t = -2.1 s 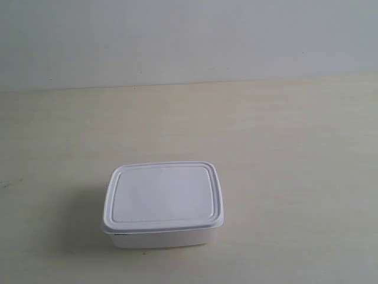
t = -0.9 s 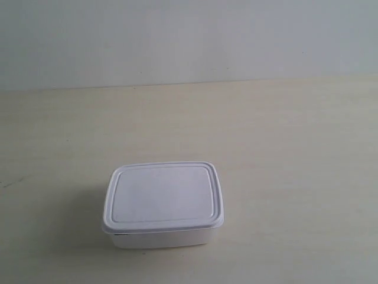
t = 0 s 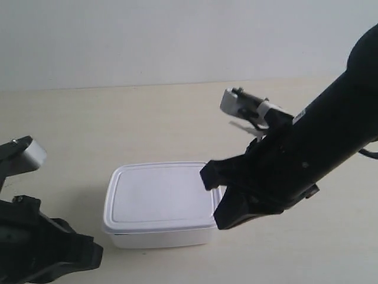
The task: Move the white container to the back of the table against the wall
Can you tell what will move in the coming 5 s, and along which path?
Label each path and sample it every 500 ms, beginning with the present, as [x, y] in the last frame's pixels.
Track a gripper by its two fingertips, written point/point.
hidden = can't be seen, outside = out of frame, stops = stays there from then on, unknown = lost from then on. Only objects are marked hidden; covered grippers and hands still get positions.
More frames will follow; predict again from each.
white lidded container: [163, 205] [163, 205] [163, 204] [165, 200] [170, 187] [174, 175] [172, 152] [172, 127] [171, 114] [172, 103] [173, 95]
robot's left gripper: [101, 256]/[102, 256] [111, 272]/[112, 272] [129, 254]/[130, 254] [130, 242]/[131, 242] [137, 229]/[138, 229] [153, 207]/[154, 207] [153, 184]/[154, 184] [155, 154]/[156, 154] [157, 144]/[158, 144] [162, 128]/[163, 128] [161, 116]/[162, 116]
robot's right gripper: [216, 222]/[217, 222] [198, 259]/[199, 259] [198, 256]/[199, 256] [198, 248]/[199, 248] [193, 228]/[194, 228] [205, 209]/[205, 209] [191, 181]/[192, 181] [192, 150]/[192, 150] [189, 139]/[189, 139] [193, 124]/[193, 124] [195, 108]/[196, 109]

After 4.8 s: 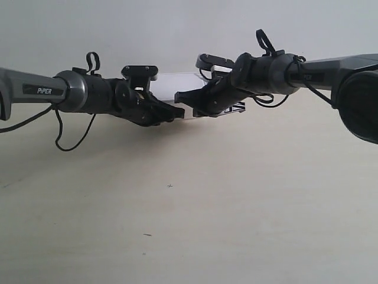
white lidded container: [173, 96] [174, 92] [173, 89] stops
robot's left gripper: [165, 118]/[166, 118] [163, 113]/[163, 113] [164, 109]/[165, 109] [164, 104]/[165, 104] [164, 101]/[165, 101] [164, 99]/[165, 99] [164, 99]/[165, 99] [163, 102]/[164, 103] [91, 87]/[92, 87] outside outside
robot's right gripper: [195, 113]/[195, 114] [196, 104]/[196, 104] [197, 103]/[198, 103] [199, 96]/[199, 96] [200, 92]/[200, 92] [200, 91]/[200, 91] [199, 90]/[200, 90] [196, 90]/[197, 90] [230, 71]/[231, 71] [350, 48]/[350, 48] [360, 49]/[361, 49]

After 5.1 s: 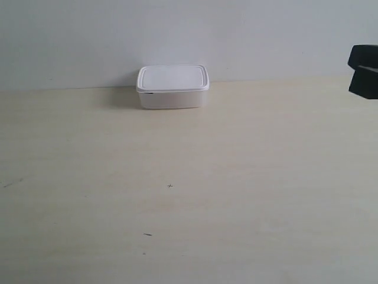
robot's right gripper: [352, 57]/[352, 57] [349, 61]/[350, 61] outside outside outside outside outside outside outside stops

